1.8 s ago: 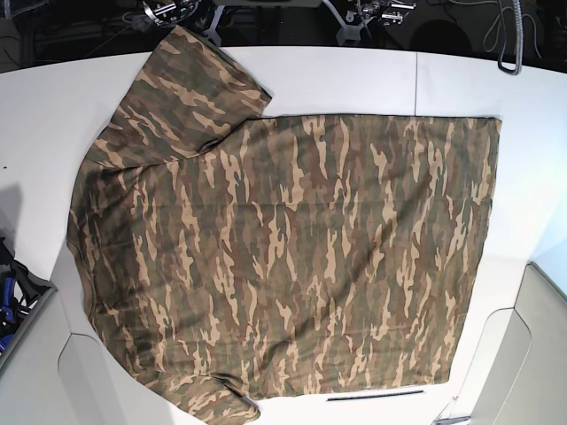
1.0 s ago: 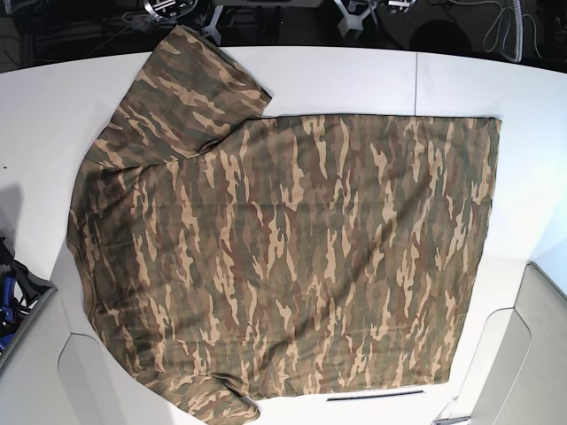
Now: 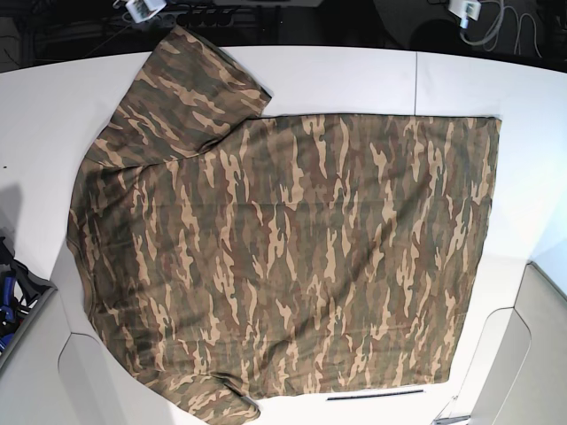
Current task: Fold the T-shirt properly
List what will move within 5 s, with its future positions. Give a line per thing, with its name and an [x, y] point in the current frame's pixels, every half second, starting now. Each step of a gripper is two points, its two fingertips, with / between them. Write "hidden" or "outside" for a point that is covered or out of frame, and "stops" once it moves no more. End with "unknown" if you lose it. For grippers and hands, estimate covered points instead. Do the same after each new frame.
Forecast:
camouflage T-shirt: [273, 241] [273, 241] [273, 241] [273, 241] [272, 241] [273, 246] [275, 271] [276, 293] [276, 305] stops
robot's left gripper: outside [498, 78]/[474, 72] [527, 130]/[496, 127] [504, 144]/[479, 146] [480, 143]/[455, 141] [474, 145]/[472, 145] [489, 196]/[487, 196] [468, 253]/[467, 253] [482, 275]/[472, 276] [491, 258]/[473, 264] [488, 228]/[471, 235]
robot's right gripper: outside [157, 69]/[135, 76] [115, 86]/[88, 87] [147, 91]/[123, 91] [173, 84]/[155, 85] [163, 94]/[162, 94] [132, 178]/[131, 178] [117, 273]/[116, 273] [129, 303]/[129, 303] [112, 294]/[89, 283] [79, 227]/[59, 213]

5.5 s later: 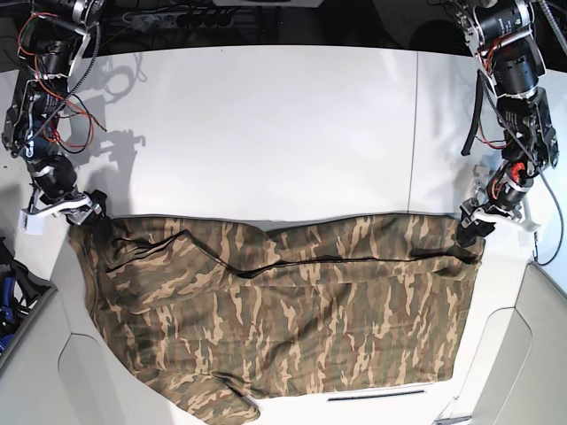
camouflage T-shirt: [276, 305] [270, 304] [264, 301] [256, 274] [264, 228] [261, 206] [262, 206] stops
robot's left gripper: [476, 239]/[459, 248] [454, 251]/[453, 252] [455, 259]/[454, 259] [452, 214]/[451, 214] [470, 161]/[469, 160] [467, 135]/[465, 134] [499, 135]/[481, 132] [534, 196]/[511, 195] [516, 242]/[495, 245] [486, 264]/[467, 272] [467, 269]/[459, 273]
robot's right gripper: [109, 234]/[89, 222] [120, 236]/[119, 235] [104, 236]/[103, 236] [92, 191]/[91, 191] [93, 143]/[92, 143] [83, 117]/[82, 117] [51, 129]/[32, 122] [4, 213]/outside [56, 272]/[37, 261] [89, 274]/[69, 263] [124, 275]/[115, 271]

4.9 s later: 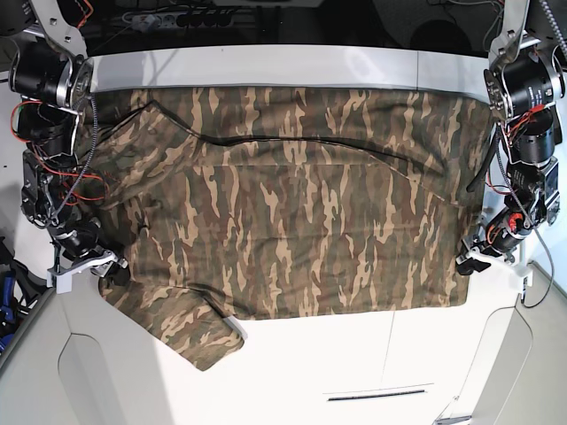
camouflage T-shirt: [266, 205] [262, 203] [251, 191] [242, 178] [239, 174] [239, 173] [240, 172] [241, 171] [239, 167] [238, 157] [236, 147]
robot's left gripper: [469, 269]/[455, 275] [452, 272]/[451, 272] [458, 256]/[457, 256] [450, 218]/[449, 218] [449, 213]/[448, 212] [449, 213]/[448, 213] [448, 214]/[447, 213] [448, 213]/[447, 213] [448, 224]/[447, 223] [437, 202]/[436, 201] [433, 177]/[432, 176]
robot's right gripper: [126, 281]/[109, 273] [115, 278]/[113, 278] [79, 269]/[78, 268] [77, 209]/[75, 209] [46, 244]/[27, 234] [87, 270]/[62, 264] [134, 273]/[108, 268] [146, 265]/[145, 265] [95, 260]/[94, 260] [53, 191]/[53, 191] [61, 144]/[60, 144]

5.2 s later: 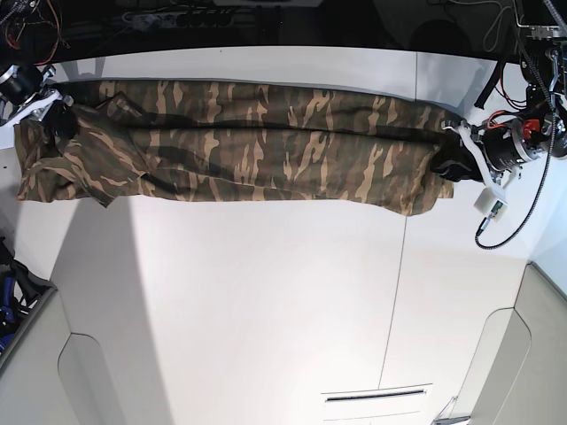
camouflage T-shirt: [236, 143] [236, 143] [236, 143] [236, 143] [236, 143] [236, 143] [233, 143] [235, 148] [240, 154] [244, 159] [238, 158]
robot's left gripper: [439, 176]/[428, 168] [480, 199]/[460, 191] [477, 192]/[451, 184] [453, 174]/[425, 164] [463, 175]/[434, 167] [454, 173]/[427, 165] [426, 168]/[403, 161] [428, 177]/[425, 176] [481, 227]/[479, 225] [390, 211]/[387, 208] [319, 203]/[293, 183]
robot's right gripper: [69, 136]/[66, 135] [29, 147]/[13, 140] [16, 162]/[16, 162] [82, 168]/[82, 168] [86, 159]/[86, 159] [85, 161]/[85, 161] [86, 163]/[85, 163] [86, 162]/[86, 162] [92, 161]/[92, 161] [92, 161]/[91, 161] [59, 165]/[38, 161]

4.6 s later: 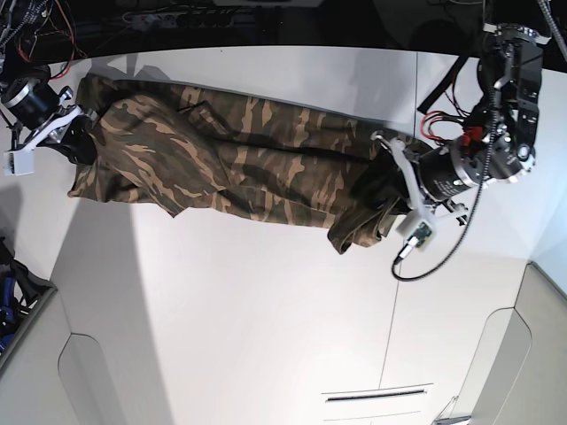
camouflage T-shirt: [238, 158] [238, 158] [239, 158] [240, 158] [240, 158] [227, 165] [205, 176] [183, 188] [238, 182] [252, 182] [256, 182]
robot's left gripper: [365, 206]/[362, 203] [302, 202]/[275, 184] [282, 204]/[255, 187] [283, 195]/[256, 179] [283, 194]/[256, 177] [283, 189]/[256, 173] [304, 199]/[277, 184] [340, 193]/[312, 182] [337, 170]/[312, 162] [336, 172]/[312, 164] [394, 188]/[368, 182]
robot's right gripper: [89, 162]/[89, 162] [60, 164]/[38, 160] [85, 143]/[67, 134] [89, 159]/[73, 149] [106, 152]/[90, 143] [102, 153]/[101, 152] [65, 172]/[63, 171] [45, 232]/[43, 231] [237, 226]/[234, 227] [331, 200]/[302, 219] [329, 218]/[299, 237]

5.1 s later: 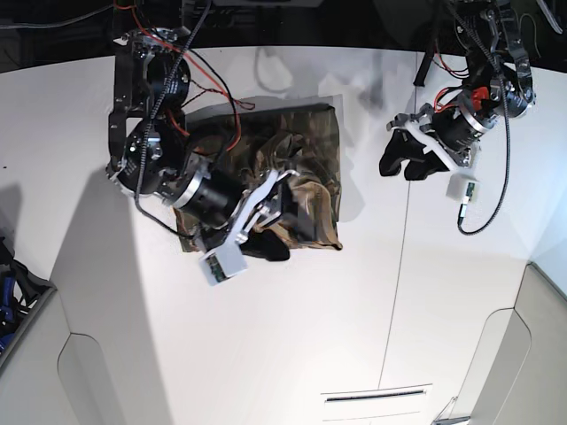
camouflage T-shirt: [256, 182] [256, 182] [256, 182] [256, 182] [257, 182] [261, 182] [286, 178] [299, 158] [293, 167] stops
robot's left gripper: [400, 180]/[374, 172] [394, 166]/[369, 157] [429, 171]/[404, 165] [393, 172]/[373, 160] [279, 134]/[257, 108] [311, 132]/[288, 114] [373, 190]/[347, 178] [376, 191]/[350, 182] [344, 219]/[319, 212] [353, 232]/[327, 220] [403, 171]/[376, 159]
robot's right gripper: [311, 238]/[285, 252] [250, 201]/[249, 201] [348, 129]/[348, 130] [264, 278]/[264, 278] [215, 303]/[215, 303] [223, 261]/[223, 261] [230, 216]/[230, 216] [241, 165]/[241, 165] [261, 159]/[261, 159] [249, 157]/[249, 157] [198, 131]/[197, 131]

